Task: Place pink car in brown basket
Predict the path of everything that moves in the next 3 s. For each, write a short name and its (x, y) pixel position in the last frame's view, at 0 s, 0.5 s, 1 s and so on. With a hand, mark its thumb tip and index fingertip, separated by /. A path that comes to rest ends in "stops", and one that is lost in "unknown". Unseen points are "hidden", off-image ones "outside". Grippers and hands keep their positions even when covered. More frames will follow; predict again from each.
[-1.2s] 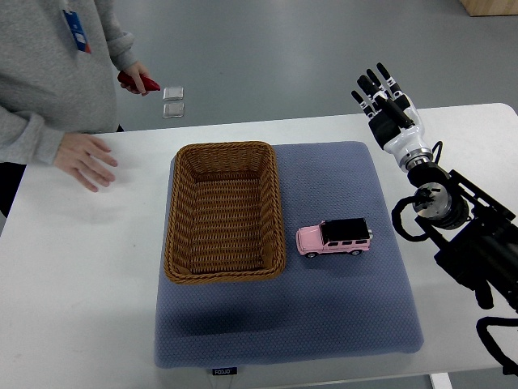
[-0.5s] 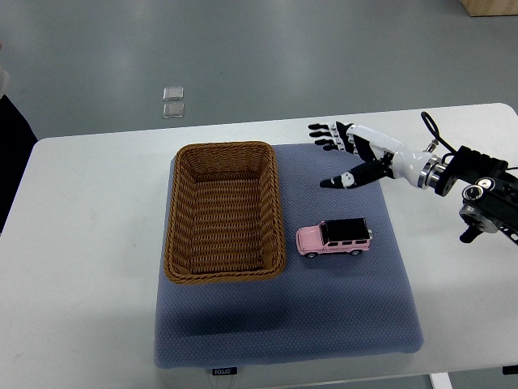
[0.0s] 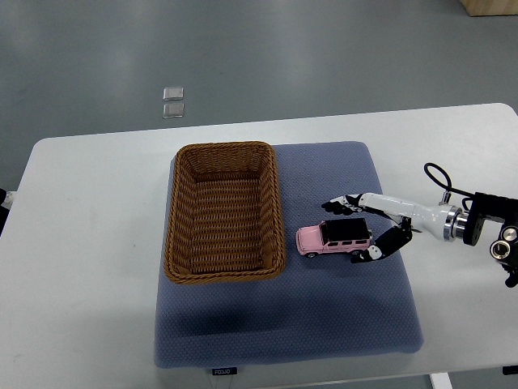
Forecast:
pink toy car: (334, 238) (334, 238) (338, 234) (306, 196) (274, 157) (238, 192) (226, 219)
black and white robot hand: (352, 259)/(325, 207) (353, 261)/(328, 213) (353, 249)/(341, 214) (323, 210)/(311, 174) (293, 172)/(281, 134) (256, 201)/(239, 160) (242, 222)/(218, 175)

